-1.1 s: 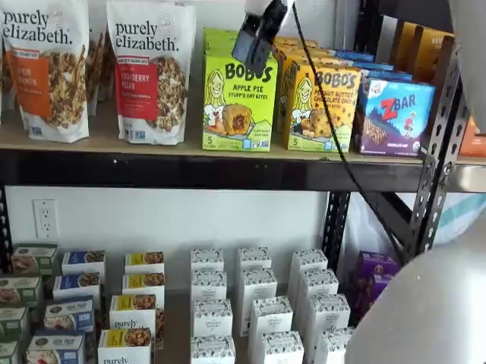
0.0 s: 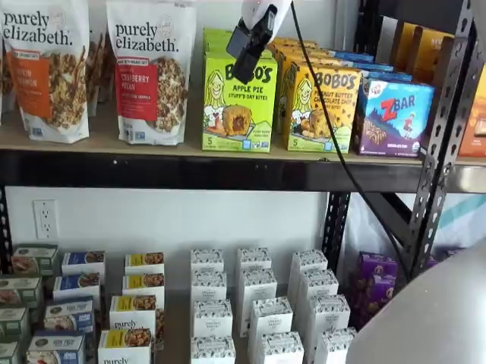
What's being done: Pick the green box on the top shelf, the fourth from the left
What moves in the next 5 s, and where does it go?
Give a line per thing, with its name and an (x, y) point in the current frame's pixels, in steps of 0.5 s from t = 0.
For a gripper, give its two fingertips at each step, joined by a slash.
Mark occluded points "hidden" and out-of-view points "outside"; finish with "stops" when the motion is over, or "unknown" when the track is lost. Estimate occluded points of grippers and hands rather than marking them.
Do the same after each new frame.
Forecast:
robot gripper: (241, 80)/(232, 55) (237, 72)/(230, 46) (232, 64)/(229, 37) (238, 71)/(234, 44) (244, 80)/(239, 53) (245, 85)/(242, 57) (246, 90)/(243, 60) (242, 91)/(239, 62) (239, 92)/(238, 63) (237, 92)/(236, 65) (236, 91)/(236, 73)

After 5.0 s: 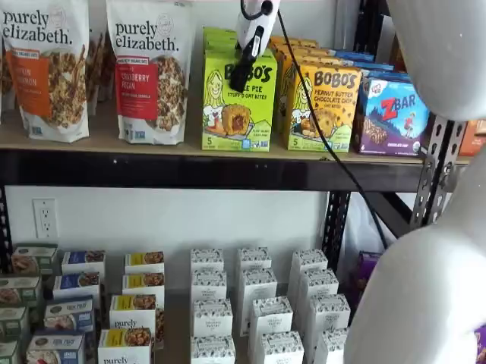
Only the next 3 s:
green Bobo's apple pie box: (238, 102) (238, 99) (242, 99) (247, 98) (252, 96) (262, 94) (271, 99)
robot gripper: (236, 91)/(236, 73) (236, 90)/(236, 77) (240, 88)/(240, 75) (245, 86)/(244, 73) (250, 83)/(249, 70) (261, 81)/(259, 68) (269, 86)/(268, 73)

